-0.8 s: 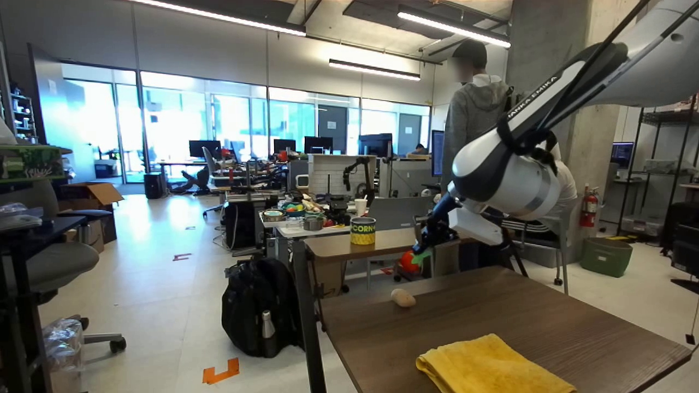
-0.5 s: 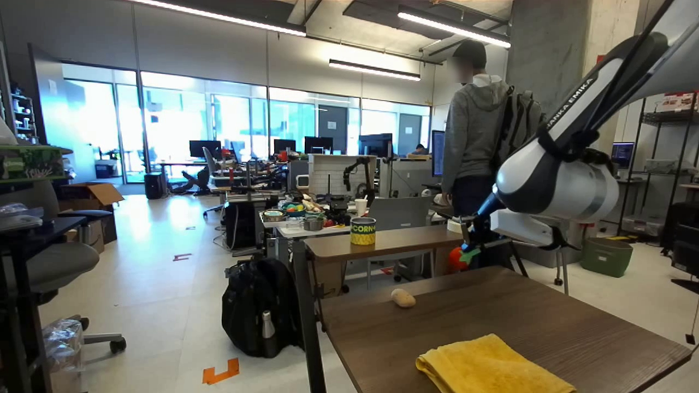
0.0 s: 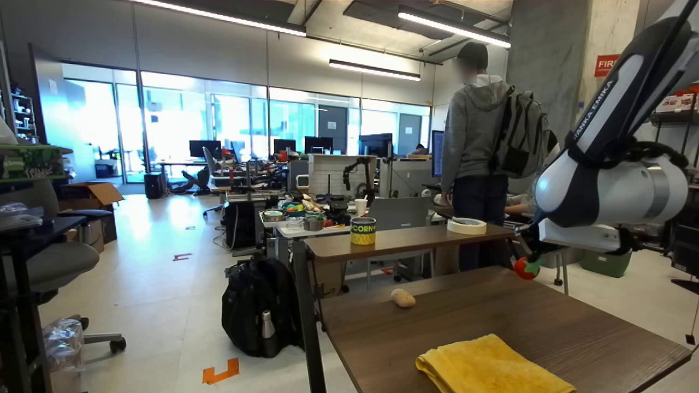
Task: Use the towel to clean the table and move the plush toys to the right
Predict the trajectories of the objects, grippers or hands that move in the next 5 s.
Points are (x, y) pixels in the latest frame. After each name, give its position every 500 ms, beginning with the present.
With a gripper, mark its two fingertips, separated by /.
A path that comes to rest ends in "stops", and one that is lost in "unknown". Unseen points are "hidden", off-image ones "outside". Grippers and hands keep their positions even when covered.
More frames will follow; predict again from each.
red plush strawberry: (528, 267) (513, 264) (496, 271) (485, 275) hidden (471, 266) stops
gripper: (532, 260)/(530, 260) (518, 257)/(517, 256) (497, 268)/(495, 268) (486, 273)/(476, 270) (473, 292)/(443, 285) (446, 276)/(412, 271) (409, 267)/(380, 263) (410, 281)/(381, 279) (417, 282)/(388, 283) (421, 284)/(391, 285) (420, 287)/(390, 289)

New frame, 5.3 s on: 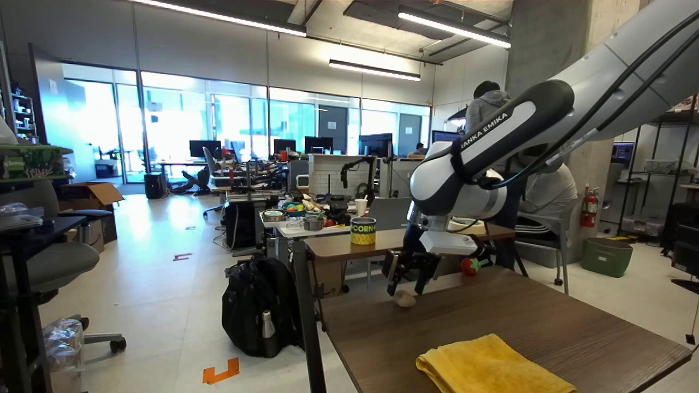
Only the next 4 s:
beige plush toy: (403, 298) (399, 297) (397, 296) (411, 277) (444, 264) (517, 275) (546, 286) hidden hidden
gripper: (418, 292)/(392, 294) (408, 296)/(399, 297) (402, 297)/(402, 297) (401, 275)/(401, 275) (444, 261)/(444, 261) (530, 274)/(529, 275) (596, 307)/(595, 307) (549, 305)/(523, 305) (523, 280)/(476, 276)

